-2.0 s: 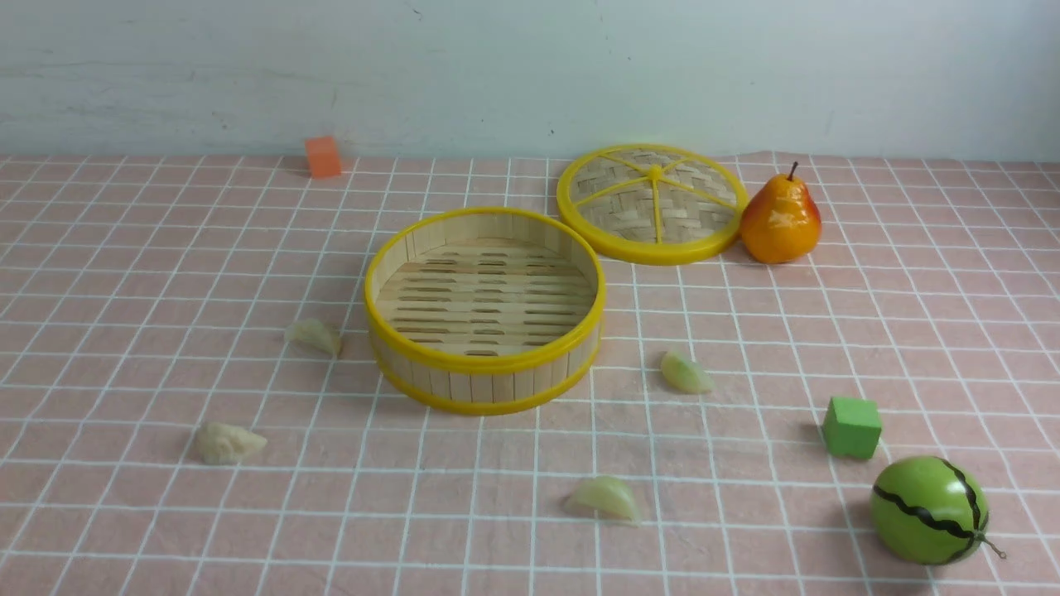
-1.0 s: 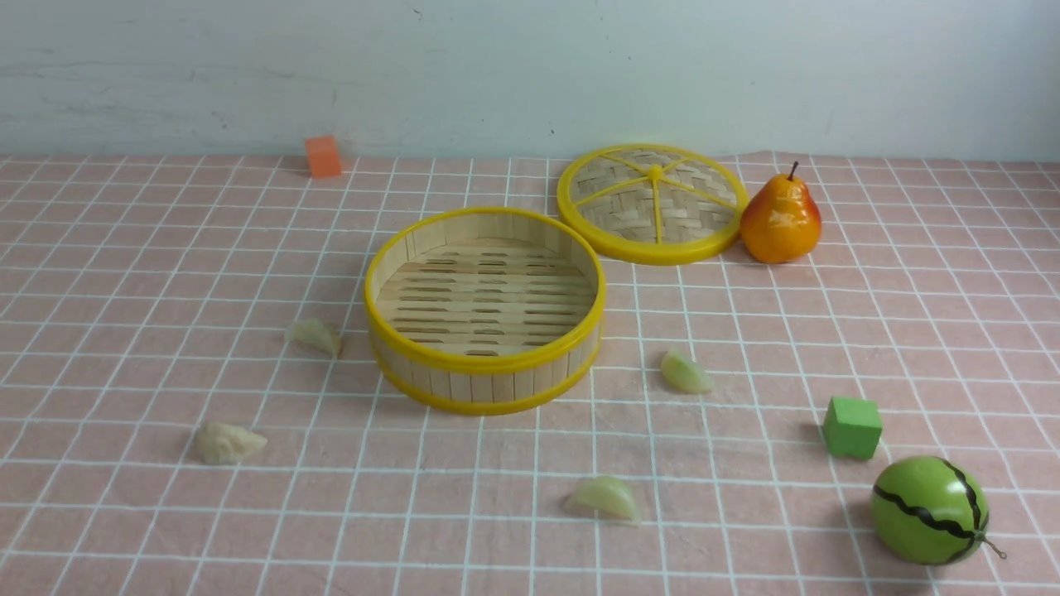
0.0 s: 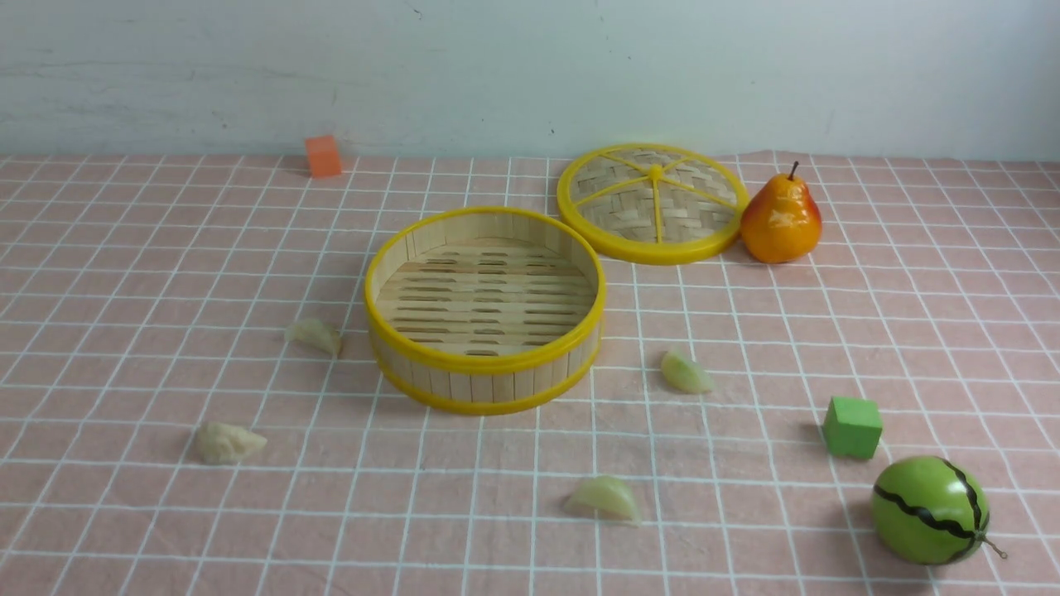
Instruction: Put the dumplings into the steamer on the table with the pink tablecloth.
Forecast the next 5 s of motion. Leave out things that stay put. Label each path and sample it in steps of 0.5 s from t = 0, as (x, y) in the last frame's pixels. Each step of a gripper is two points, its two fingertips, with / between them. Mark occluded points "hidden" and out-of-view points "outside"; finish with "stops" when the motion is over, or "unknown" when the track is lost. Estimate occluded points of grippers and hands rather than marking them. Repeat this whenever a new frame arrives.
white dumpling: (315, 336) (315, 336) (315, 336) (315, 336) hidden hidden hidden (485, 276) stops
white dumpling: (229, 442) (229, 442) (229, 442) (229, 442) (229, 442) (229, 442) (229, 442) (229, 442) (229, 442) (230, 434) (405, 314)
robot's left gripper: outside (28, 196)/(28, 196) (252, 297)/(253, 297) (282, 325)/(340, 307) (308, 334)/(323, 329) (323, 227)/(340, 223) (445, 283)/(475, 284) (263, 226)/(337, 233) (173, 443)/(244, 414) (208, 432)/(237, 423) (393, 246)/(421, 244)
robot's right gripper: outside outside (951, 478)/(951, 478) (878, 506)/(878, 506) (864, 505)/(865, 504) (857, 492)/(860, 491) (840, 508)/(843, 507) (841, 511)/(845, 509) (834, 504)/(840, 502) (832, 504)/(839, 501) (822, 512)/(831, 509)

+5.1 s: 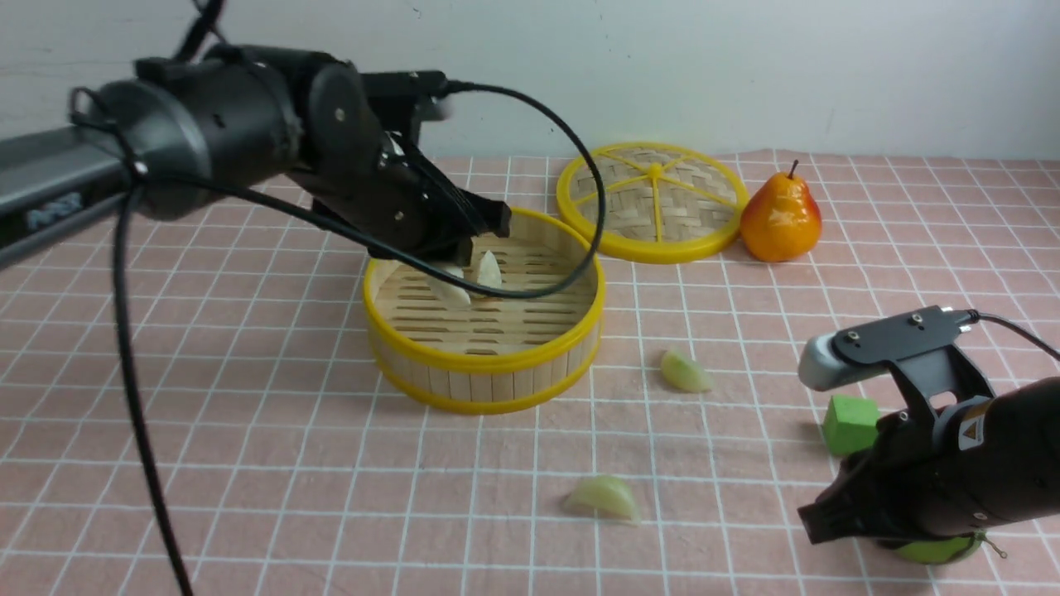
white dumpling: (485, 276) hidden hidden (446, 272) (446, 272) (447, 273) stops
white dumpling: (449, 285) (449, 334) (449, 334) (449, 334) (449, 334) (452, 334) stops
pale green dumpling: (682, 372) (682, 372) (682, 372) (682, 372) (682, 372) (682, 372) (682, 372) (674, 364) (629, 324) (585, 283) (558, 262)
robot's left gripper: (437, 253)/(464, 254) (435, 296)/(474, 309) (466, 236)/(517, 241) (418, 248)/(458, 253) (311, 196)/(350, 197) (342, 332)/(362, 331) (342, 167)/(369, 165) (71, 311)/(109, 318) outside (36, 573)/(36, 573) (33, 566)/(33, 566)
robot's right gripper: (821, 513)/(831, 510) (820, 515)/(830, 511) (818, 509)/(828, 505) (816, 510)/(829, 505) (816, 510)/(829, 505) (817, 516)/(831, 511) (791, 503)/(809, 496) (656, 359)/(694, 339) (655, 342)/(675, 333) (516, 261)/(535, 255) (528, 246)/(557, 237)

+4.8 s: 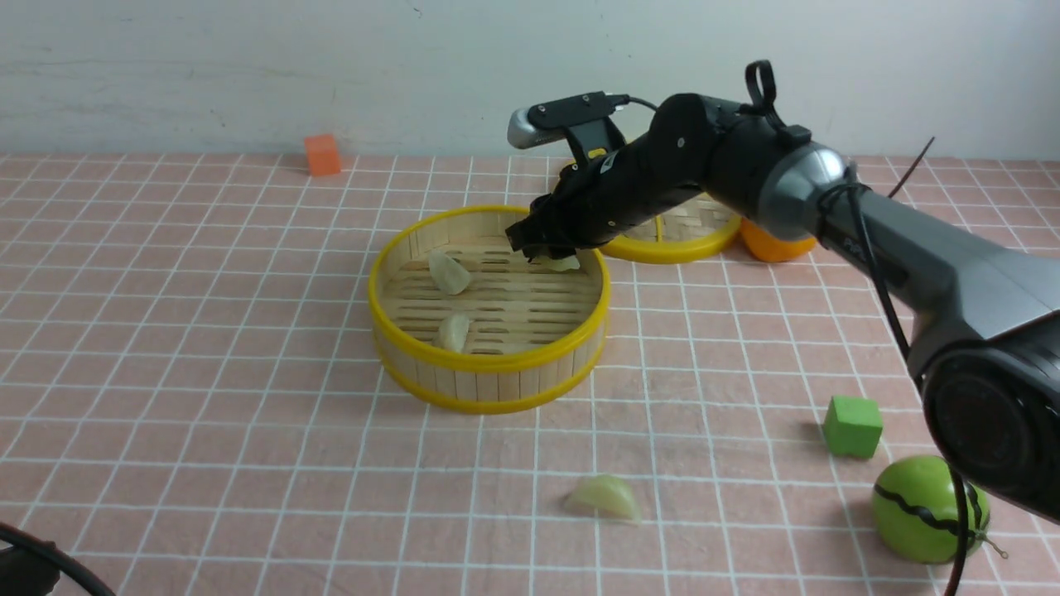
white dumpling: (449, 273) (464, 275) (479, 278) (494, 280) stops
white dumpling: (454, 334) (470, 337) (486, 340) (502, 343) hidden hidden hidden hidden (502, 343) stops
pale green dumpling: (558, 258) (557, 267) (555, 275) stops
pale green dumpling: (603, 498) (603, 498) (603, 498) (603, 498) (603, 498) (588, 498) (573, 432) (558, 366) (547, 313) stops
yellow-rimmed bamboo steamer: (489, 310) (505, 312) (521, 314) (537, 316) stops
robot's left gripper: (36, 567)/(36, 567) (33, 566)/(33, 566) (33, 567)/(33, 567) (32, 566)/(34, 566) (30, 565)/(36, 565) (35, 566)/(43, 566) (36, 557)/(46, 557) (36, 550)/(48, 549) stops
robot's right gripper: (526, 247)/(546, 240) (520, 273)/(560, 264) (605, 312)/(609, 310) (628, 238)/(646, 230) (592, 487)/(627, 447) (580, 510)/(596, 489) (515, 290)/(533, 270) (540, 337)/(572, 310) (701, 88)/(721, 75) outside outside

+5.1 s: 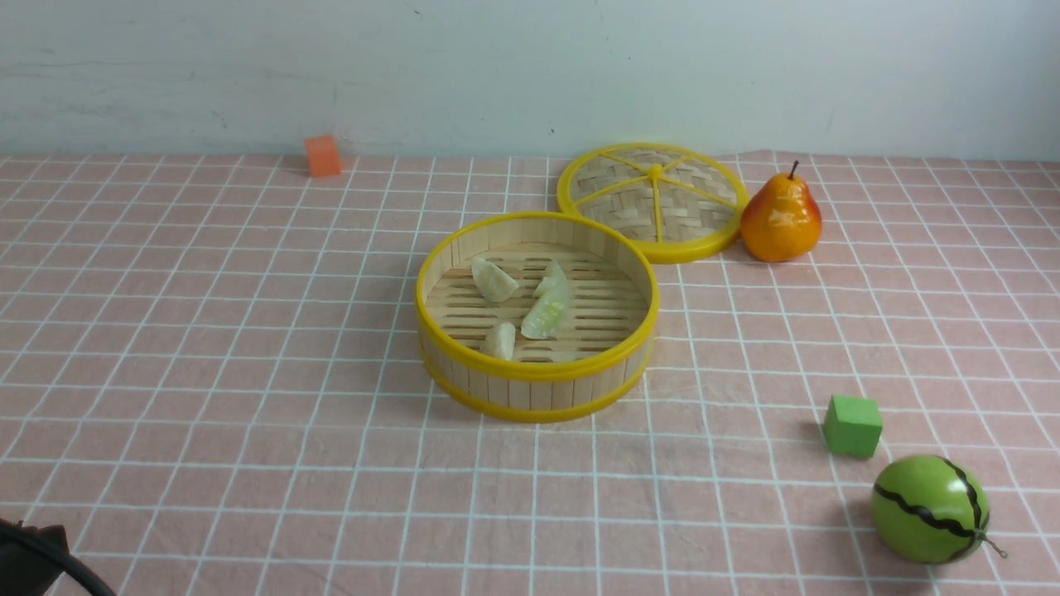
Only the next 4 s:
robot's left gripper: (33, 550)/(53, 550) (31, 557)/(54, 557) (30, 557)/(55, 557) (29, 557)/(56, 557) outside outside stops

